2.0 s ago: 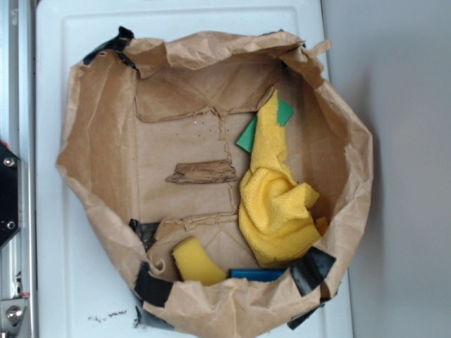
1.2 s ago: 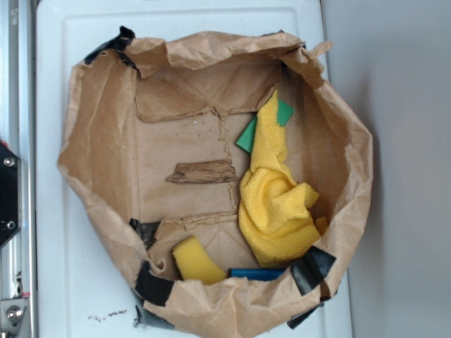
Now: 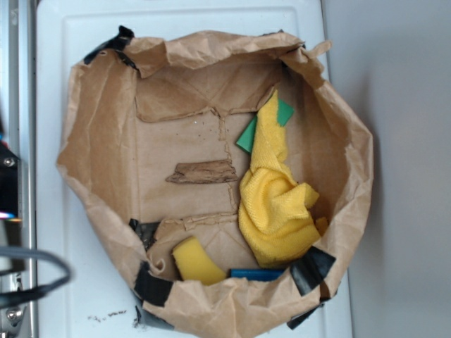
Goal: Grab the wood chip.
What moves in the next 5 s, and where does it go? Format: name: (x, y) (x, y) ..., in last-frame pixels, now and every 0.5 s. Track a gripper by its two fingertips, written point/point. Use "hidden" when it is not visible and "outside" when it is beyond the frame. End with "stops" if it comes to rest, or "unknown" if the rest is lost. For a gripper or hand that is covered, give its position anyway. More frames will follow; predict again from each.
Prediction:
brown wood chip: (202, 173) (202, 173) (202, 173) hidden (202, 173) (202, 173) hidden hidden (203, 175) (204, 185) (204, 191)
black robot gripper: outside (157, 139)/(157, 265) (169, 144)/(169, 269) (193, 123)/(194, 244) (178, 100)/(179, 211) (181, 114)/(181, 215) (198, 135)/(197, 227) (196, 135)/(193, 225) (193, 135)/(190, 223) (185, 155)/(182, 201) (177, 163)/(174, 183)

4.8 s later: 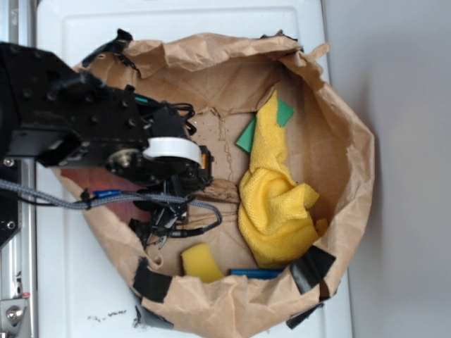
black robot gripper: (180, 168)/(178, 187) (172, 157)/(169, 176) (160, 122)/(158, 183) (160, 100)/(159, 202) (171, 109)/(169, 215) (182, 123)/(180, 225) (193, 137)/(191, 235) (224, 148)/(221, 239) (227, 146)/(225, 234) (221, 147)/(219, 231) (216, 169)/(213, 214)

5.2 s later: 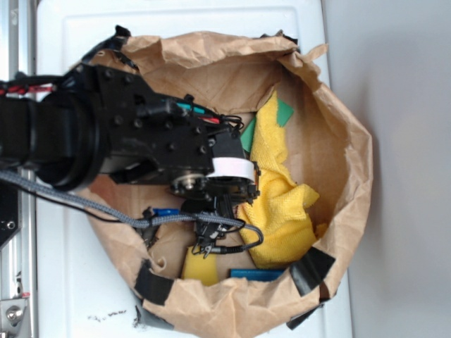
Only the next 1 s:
black robot gripper: (214, 180)/(211, 205) (207, 181)/(204, 202) (197, 162)/(195, 186)

